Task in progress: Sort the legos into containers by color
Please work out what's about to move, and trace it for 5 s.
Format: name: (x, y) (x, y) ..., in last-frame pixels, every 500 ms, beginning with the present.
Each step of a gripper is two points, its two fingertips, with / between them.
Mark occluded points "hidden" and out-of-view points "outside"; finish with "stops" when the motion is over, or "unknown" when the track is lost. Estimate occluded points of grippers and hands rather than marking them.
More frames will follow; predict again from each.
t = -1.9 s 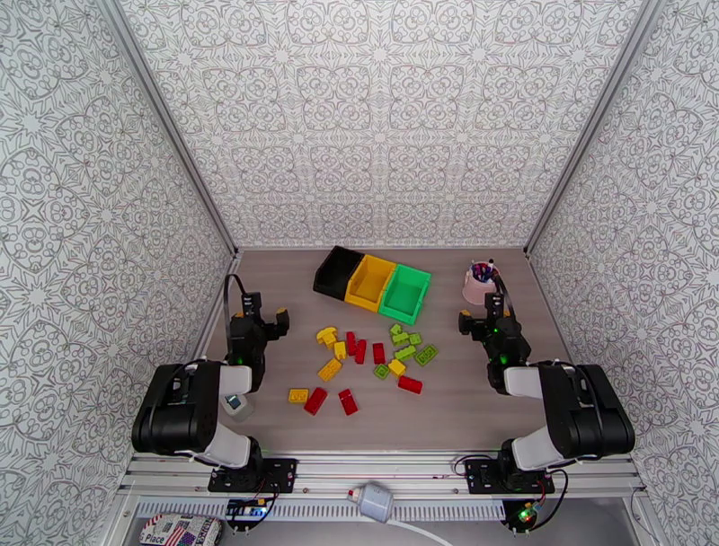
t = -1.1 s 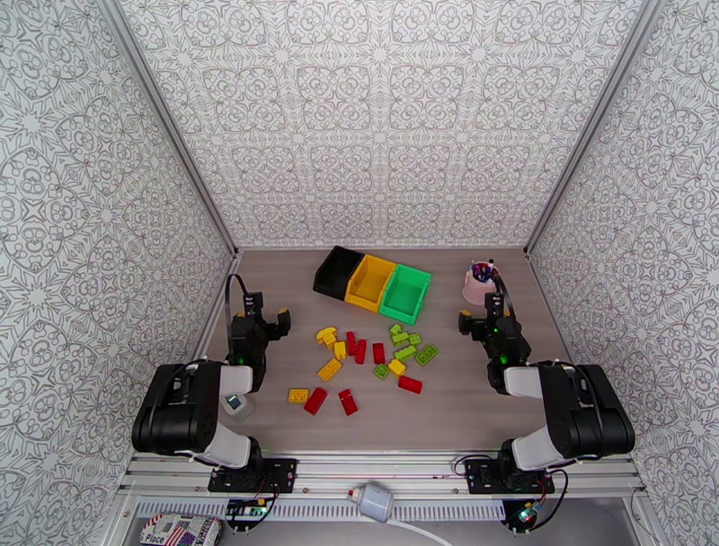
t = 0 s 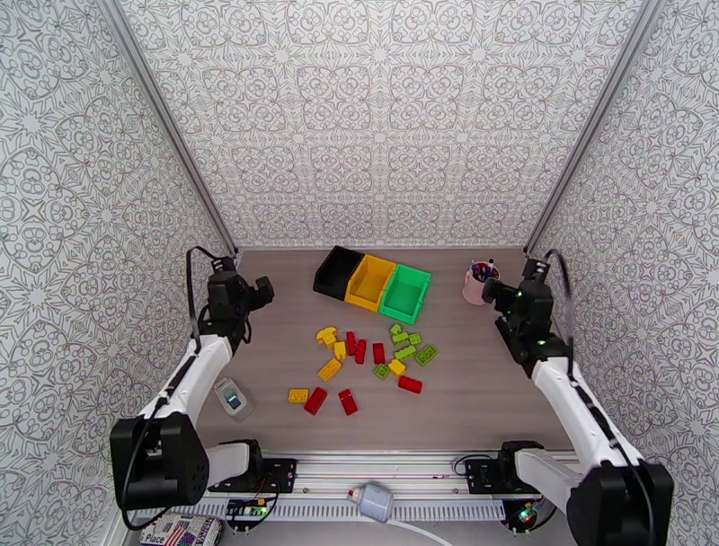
wide lime green lego brick: (426, 355) (426, 355) (426, 355) (426, 355) (426, 355) (426, 355) (426, 355) (427, 356) (431, 344) (412, 302) (405, 289)
left gripper: (227, 295)/(263, 288) (246, 330)/(280, 316) (281, 339)/(313, 321) (306, 348)/(334, 331) (319, 353)/(345, 336) (315, 352)/(340, 332) (314, 350)/(338, 331) (313, 349)/(336, 329) (308, 343)/(333, 322) (317, 332)/(341, 310) (319, 329)/(343, 308)
right gripper: (491, 295)/(526, 306) (476, 334)/(507, 349) (446, 346)/(476, 363) (427, 351)/(456, 365) (418, 348)/(445, 363) (423, 343)/(446, 360) (422, 343)/(442, 359) (424, 346)/(437, 354) (426, 335)/(439, 341) (409, 290)/(421, 296) (410, 282)/(429, 295)

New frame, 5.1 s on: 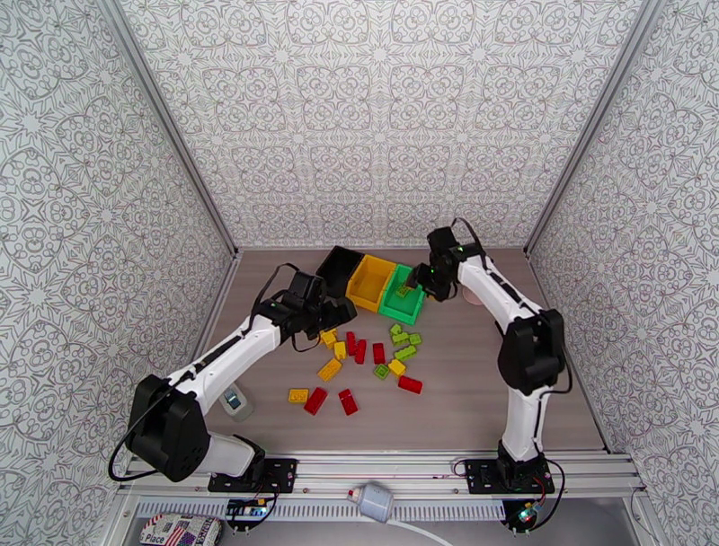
long lime green lego brick: (406, 353) (406, 353) (406, 353) (406, 353) (407, 353) (409, 352) (410, 338) (411, 291) stops
left gripper: (319, 329)/(343, 308) (321, 345)/(345, 325) (322, 355)/(344, 334) (322, 359)/(340, 334) (321, 361)/(338, 333) (322, 356)/(341, 332) (327, 344)/(351, 325) (339, 318)/(365, 298) (336, 324)/(362, 303) (343, 345)/(375, 338) (356, 364)/(387, 367)
right gripper: (411, 283)/(433, 298) (403, 321)/(427, 333) (397, 342)/(423, 351) (391, 347)/(421, 350) (392, 352)/(419, 349) (398, 353)/(419, 347) (399, 338)/(421, 334) (401, 289)/(422, 289) (401, 273)/(428, 281) (417, 299)/(443, 310) (429, 347)/(455, 360)

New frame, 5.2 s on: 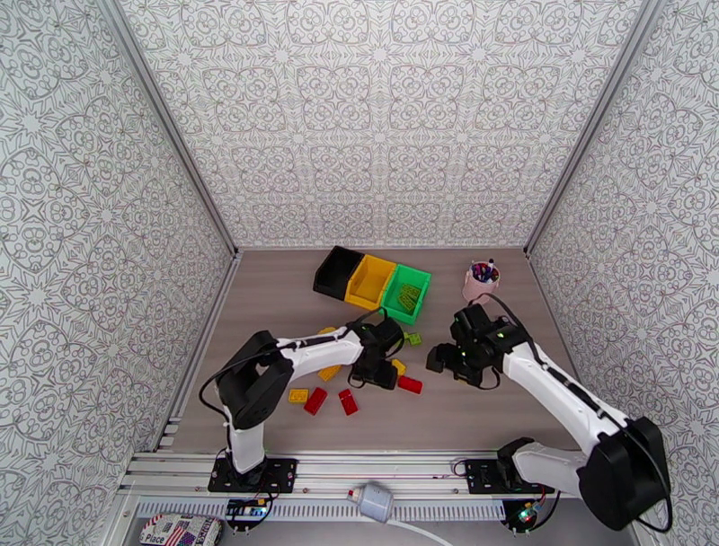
square lime green lego brick: hidden hidden (381, 373) hidden (388, 306) (409, 296) (409, 299) (409, 299) (408, 298) (404, 295) (403, 294)
left gripper: (362, 372)/(392, 379) (369, 370)/(394, 376) (374, 365)/(388, 369) (374, 340)/(388, 343) (378, 305)/(394, 302) (385, 290)/(406, 277) (361, 306)/(390, 291) (337, 335)/(365, 322) (329, 355)/(357, 339) stops
right gripper: (434, 366)/(461, 380) (436, 368)/(463, 382) (433, 366)/(460, 381) (424, 356)/(449, 373) (418, 339)/(440, 358) (421, 336)/(444, 355) (420, 338)/(445, 354) (413, 340)/(439, 351) (409, 338)/(434, 343) (407, 334)/(430, 335) (408, 335)/(430, 336)

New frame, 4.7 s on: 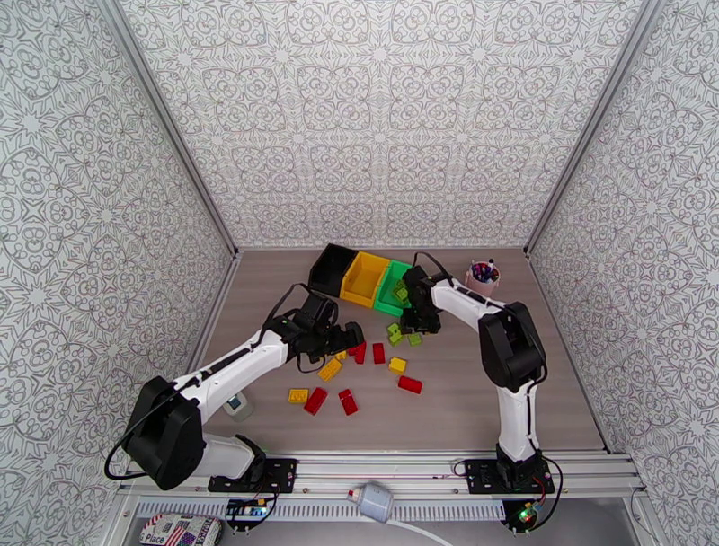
small lime green lego brick: (415, 339) (415, 339) (415, 339) (411, 324) (407, 309) (403, 293) (390, 295) (390, 295) hidden hidden hidden
left gripper: (328, 354)/(355, 336) (327, 352)/(354, 334) (325, 352)/(352, 333) (331, 339)/(359, 322) (338, 326)/(366, 311) (345, 313)/(373, 300) (340, 306)/(371, 296) (364, 328)/(394, 334) (375, 330)/(403, 338) (380, 330)/(404, 339) (386, 332)/(402, 339)
right gripper: (406, 333)/(428, 334) (409, 337)/(431, 338) (408, 340)/(422, 339) (404, 324)/(419, 323) (401, 307)/(415, 307) (398, 291)/(411, 291) (396, 276)/(418, 283) (420, 300)/(444, 311) (437, 336)/(460, 351) (437, 340)/(460, 355) (438, 342)/(460, 357)

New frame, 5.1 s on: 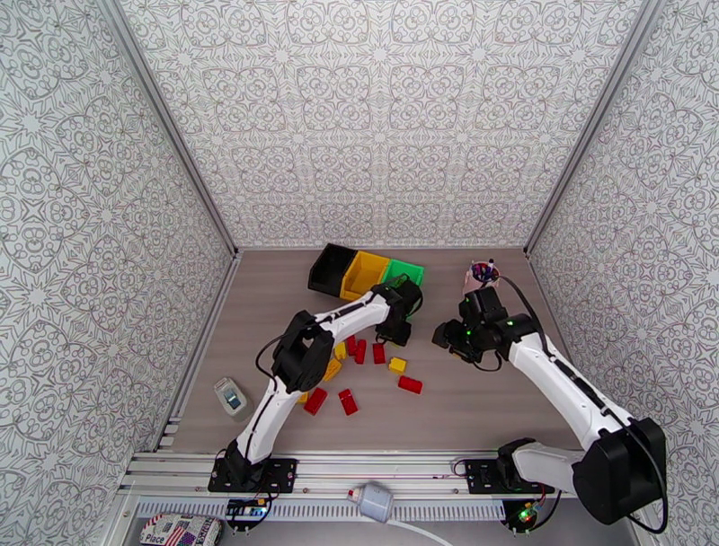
left gripper: (388, 333)/(401, 339) (390, 336)/(403, 342) (383, 311)/(397, 315) (378, 301)/(399, 301) (372, 291)/(401, 287) (373, 300)/(402, 299) (375, 315)/(403, 319) (378, 324)/(402, 330) (381, 325)/(398, 330) (383, 318)/(397, 322) (382, 297)/(398, 301)
right gripper: (438, 342)/(461, 357) (437, 347)/(456, 363) (427, 336)/(444, 351) (425, 331)/(442, 346) (424, 327)/(441, 341) (428, 335)/(447, 349) (435, 346)/(456, 362) (438, 353)/(461, 369) (439, 353)/(461, 369) (435, 349)/(457, 366) (426, 338)/(447, 353)

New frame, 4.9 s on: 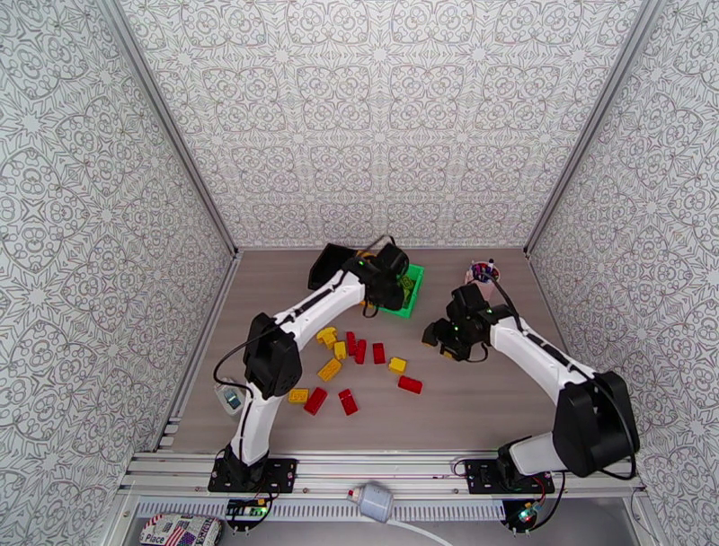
small yellow lego brick: (398, 365) (398, 365) (398, 365) (398, 365) (398, 365) (398, 365) (398, 365) (401, 363) (393, 344) (377, 304) (367, 277)
left gripper: (383, 301)/(397, 306) (375, 283)/(402, 283) (370, 285)/(399, 283) (339, 338)/(369, 332) (321, 360)/(349, 347) (307, 366)/(333, 345) (303, 366)/(327, 342) (306, 364)/(328, 338) (305, 347)/(325, 322) (313, 319)/(330, 292) (324, 297)/(340, 271)
right gripper: (428, 342)/(448, 357) (420, 325)/(440, 337) (424, 331)/(445, 345) (413, 360)/(436, 368) (403, 371)/(428, 374) (393, 374)/(419, 369) (389, 371)/(412, 364) (394, 365)/(411, 361) (387, 343)/(401, 343) (374, 299)/(384, 306) (368, 266)/(376, 278)

